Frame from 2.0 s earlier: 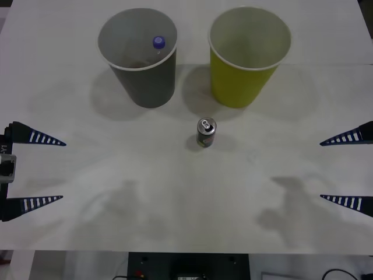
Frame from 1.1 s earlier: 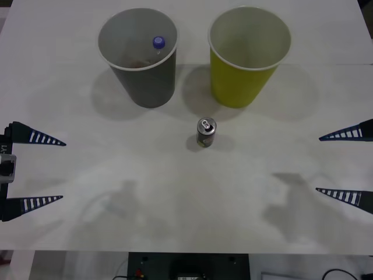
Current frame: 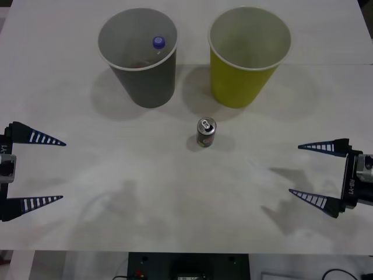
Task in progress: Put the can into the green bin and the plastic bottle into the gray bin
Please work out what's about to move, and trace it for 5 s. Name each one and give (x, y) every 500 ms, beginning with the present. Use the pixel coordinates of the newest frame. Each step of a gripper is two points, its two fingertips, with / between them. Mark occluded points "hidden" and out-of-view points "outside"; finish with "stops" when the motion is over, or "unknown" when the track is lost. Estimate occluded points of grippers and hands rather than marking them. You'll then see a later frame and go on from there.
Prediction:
black soda can: (206, 132) (206, 132) (206, 132) (206, 132) (206, 132) (206, 132) (206, 132) (206, 132) (208, 132) (214, 131) (219, 129)
robot's right gripper: (291, 189)/(299, 149) (272, 186)/(284, 150) (253, 180)/(267, 148) (230, 170)/(247, 141) (212, 160)/(231, 134) (202, 151)/(222, 127) (191, 143)/(212, 120) (186, 139)/(208, 117) (194, 131)/(199, 126) (202, 128)/(204, 126) (210, 128)/(211, 126)

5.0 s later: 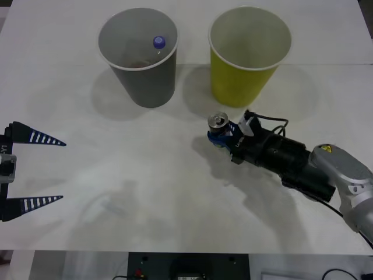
black soda can: (219, 129) (235, 131) (256, 128) (281, 106) (301, 75) (296, 46) (282, 24) hidden hidden hidden hidden
robot's right gripper: (210, 128)/(211, 126) (224, 131)/(226, 129) (246, 129)/(248, 127) (272, 106)/(274, 104) (292, 78)/(294, 76) (286, 47)/(289, 45) (268, 23)/(271, 21) (249, 23)/(265, 6) (242, 32)/(270, 3) (250, 34)/(276, 4) (268, 57)/(291, 22)

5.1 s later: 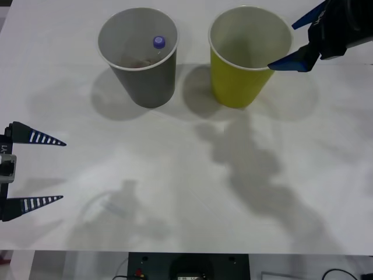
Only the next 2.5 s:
robot's right gripper: (273, 63)/(295, 26) (281, 93)/(301, 52) (296, 128)/(307, 83) (313, 154)/(319, 109) (324, 168)/(329, 124) (332, 168)/(335, 124)

